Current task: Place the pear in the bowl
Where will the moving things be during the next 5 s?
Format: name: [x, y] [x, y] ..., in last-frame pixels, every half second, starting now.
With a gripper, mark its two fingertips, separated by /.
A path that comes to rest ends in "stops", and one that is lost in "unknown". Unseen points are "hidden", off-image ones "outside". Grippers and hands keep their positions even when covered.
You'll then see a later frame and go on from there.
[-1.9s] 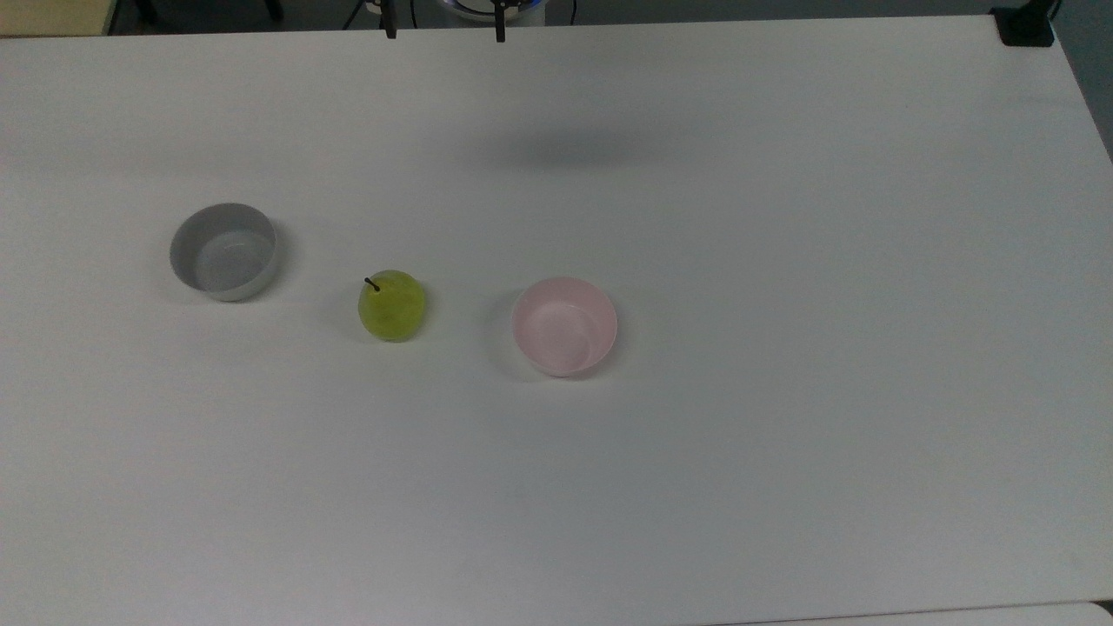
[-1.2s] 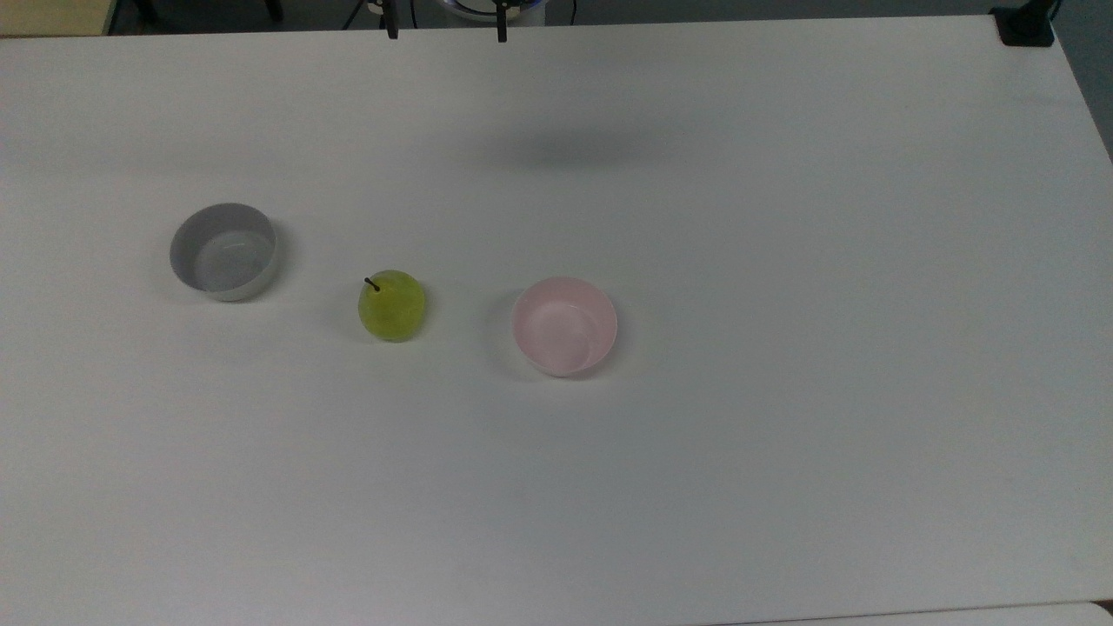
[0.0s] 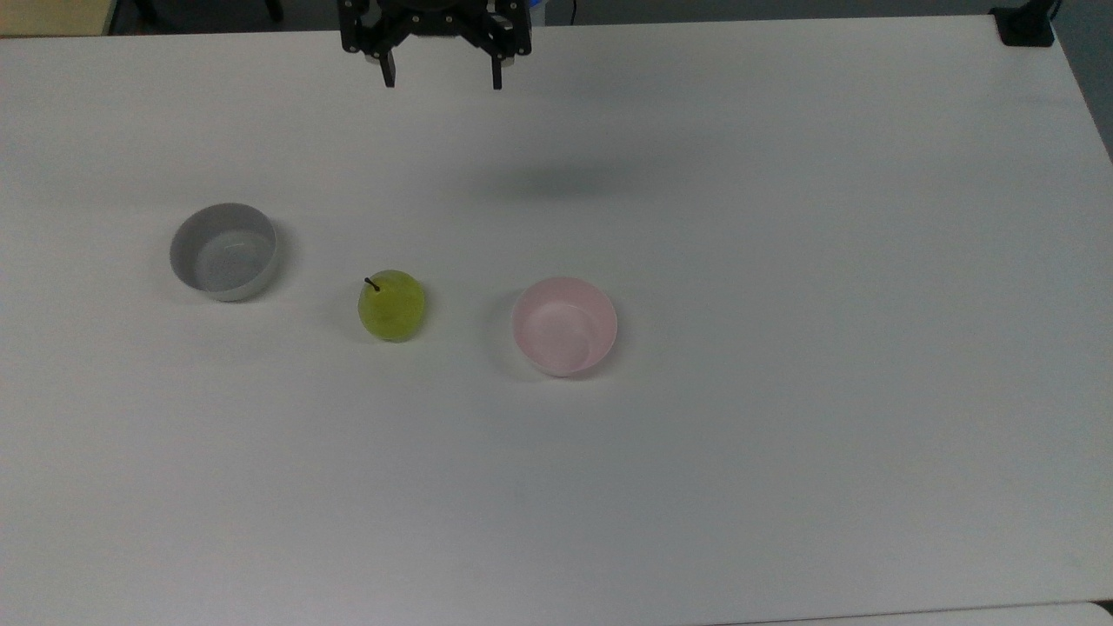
green pear: [393, 306] [393, 306] [393, 306] [393, 306] [393, 306] [393, 306] [394, 306] [393, 304] [378, 265] [398, 213] [506, 201]
gripper: [395, 79]/[492, 81] [362, 134]/[459, 139] [341, 175]/[437, 182] [335, 217]/[426, 225] [342, 268]/[423, 275] [354, 301]/[431, 306] [357, 306]/[431, 310] [362, 309]/[423, 312] [344, 278]/[410, 283] [324, 193]/[401, 201] [478, 204]/[553, 203]

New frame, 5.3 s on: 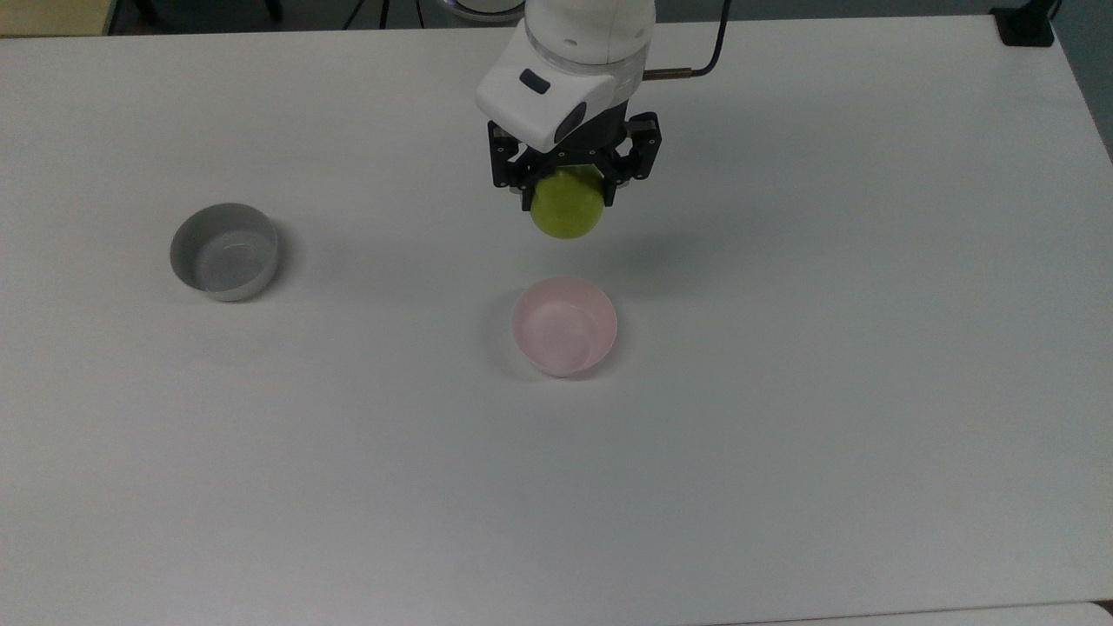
green pear: [567, 200] [577, 244] [571, 279] [567, 306] [564, 313] [561, 320] [556, 327] stops
gripper: [528, 202]/[601, 199] [540, 244]/[613, 239] [535, 281]/[605, 276] [534, 310]/[597, 304] [534, 319]/[596, 313] [533, 326]/[595, 320] [527, 325]/[603, 317] [521, 314]/[601, 308] [452, 198]/[543, 203] [364, 75]/[465, 83] [357, 51]/[458, 59]

